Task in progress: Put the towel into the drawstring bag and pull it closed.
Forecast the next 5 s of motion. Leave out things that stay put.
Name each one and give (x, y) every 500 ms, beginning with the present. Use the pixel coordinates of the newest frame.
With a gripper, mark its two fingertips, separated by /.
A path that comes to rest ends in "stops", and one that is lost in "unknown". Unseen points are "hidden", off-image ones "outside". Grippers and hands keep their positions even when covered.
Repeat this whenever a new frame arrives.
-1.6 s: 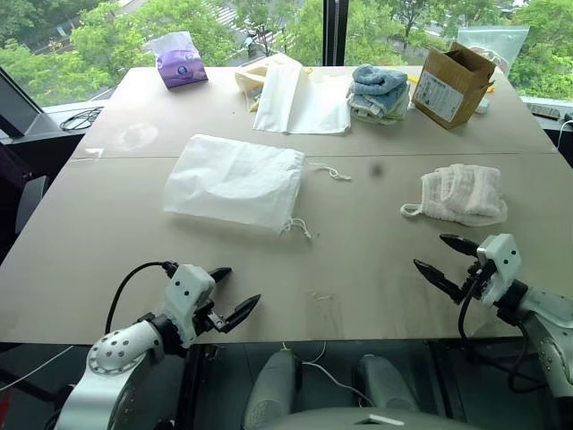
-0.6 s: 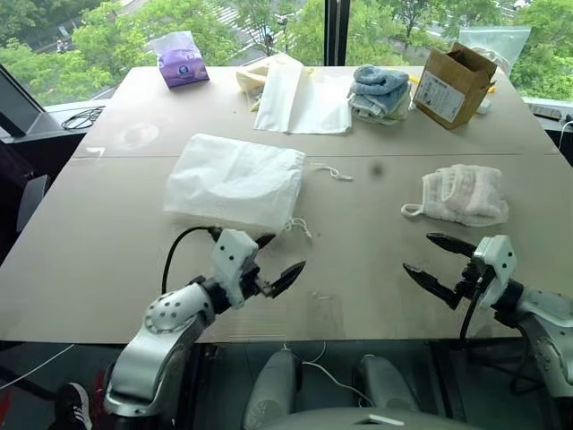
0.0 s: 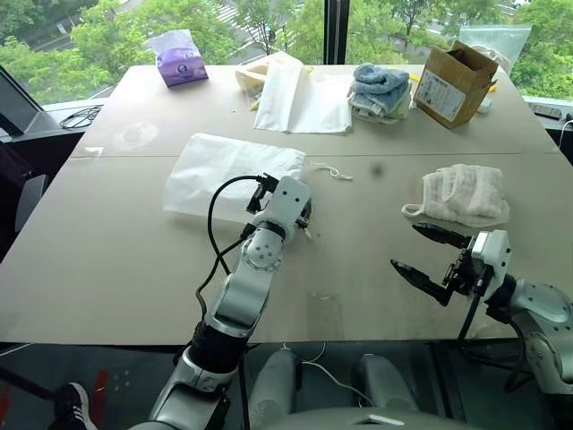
white drawstring bag: (235, 183) (231, 178) (227, 173) (255, 165) (259, 164) (259, 164) (259, 164) (299, 167) (330, 176) (304, 158) (273, 146)
pale pink towel with loop: (462, 194) (462, 194) (462, 194) (458, 193) (433, 185) (433, 185) (424, 191) (394, 205) (365, 230) (352, 212) (344, 197)
left gripper: (291, 193)/(310, 200) (281, 186)/(293, 191) (271, 180)/(276, 182) (289, 171)/(292, 173) (290, 169)/(294, 171) (291, 170)/(295, 172) (292, 168)/(295, 171) (311, 165)/(315, 168) (326, 169)/(331, 172) (334, 183)/(337, 187) (339, 187)/(344, 191)
right gripper: (390, 260)/(412, 225) (412, 224)/(442, 198) (434, 187)/(472, 170) (476, 176)/(506, 183) (434, 185)/(437, 181) (428, 194)/(431, 190) (431, 197)/(433, 193) (402, 211)/(406, 209) (376, 237)/(380, 234) (356, 214)/(359, 212) (335, 207)/(338, 205)

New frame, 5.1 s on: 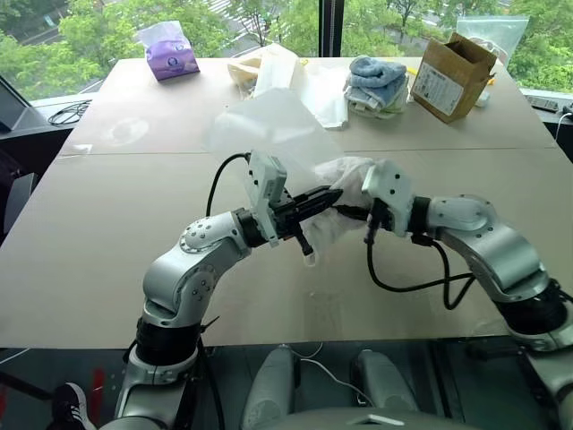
white drawstring bag: (279, 152) (301, 151) (313, 161) (309, 177) (304, 177) stops
pale pink towel with loop: (340, 200) (329, 176) (325, 167) (327, 177) (322, 179) (321, 179) (320, 179) stops
left gripper: (338, 187)/(343, 191) (340, 177)/(344, 180) (336, 164)/(339, 168) (329, 152)/(331, 155) (329, 148)/(332, 150) (327, 148)/(330, 150) (324, 147)/(327, 150) (321, 145)/(324, 148) stops
right gripper: (331, 207)/(335, 205) (332, 184)/(343, 178) (328, 181)/(347, 169) (339, 198)/(366, 180) (365, 207)/(390, 189) (369, 182)/(386, 173) (368, 175)/(379, 167) (357, 194)/(369, 178) (358, 188)/(375, 175) (368, 162)/(390, 158) (372, 161)/(389, 155)

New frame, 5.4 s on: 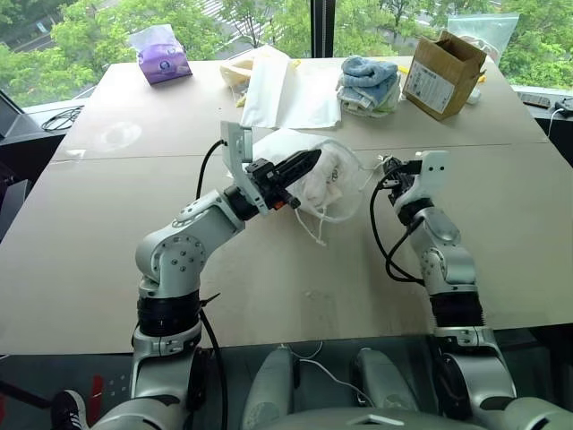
white drawstring bag: (302, 175) (302, 175) (302, 176) (302, 176) (301, 168) (300, 132) (308, 121) (310, 123) (312, 126) (312, 130) (306, 137)
pale pink towel with loop: (315, 177) (312, 177) (308, 176) (308, 176) (307, 170) (304, 143) (310, 126) (312, 143) (315, 160) (316, 174) (312, 174)
left gripper: (319, 149)/(321, 151) (317, 173)/(323, 179) (319, 213)/(329, 224) (340, 238)/(347, 252) (313, 214)/(316, 218) (205, 140)/(211, 142) (146, 113)/(152, 113) (126, 93)/(132, 92) (106, 73)/(113, 72) (87, 59)/(93, 58) (69, 73)/(74, 72)
right gripper: (383, 159)/(389, 156) (398, 149)/(403, 146) (408, 139)/(413, 137) (402, 137)/(408, 135) (408, 134)/(413, 131) (431, 123)/(437, 121) (462, 107)/(467, 105) (487, 90)/(493, 88) (512, 74)/(518, 72) (531, 63)/(537, 60) (527, 74)/(533, 71)

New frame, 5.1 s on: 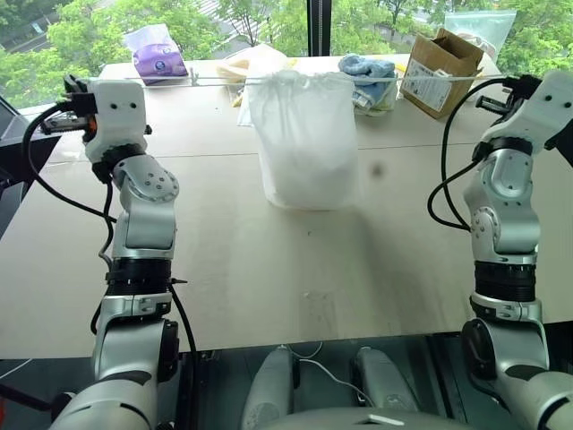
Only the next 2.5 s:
white drawstring bag: (305, 139) (295, 129) (296, 137) (313, 129) (331, 112) (337, 107)
pale pink towel with loop: (312, 174) (302, 159) (302, 170) (315, 161) (329, 145) (332, 141)
left gripper: (65, 76)/(71, 75) (29, 74)/(35, 71) (51, 82)/(57, 80) (125, 90)/(134, 89) (195, 152)/(213, 162) (246, 251)/(267, 277)
right gripper: (526, 76)/(532, 73) (524, 76)/(529, 73) (528, 74)/(534, 71) (522, 79)/(532, 79) (463, 154)/(482, 148) (409, 253)/(430, 228)

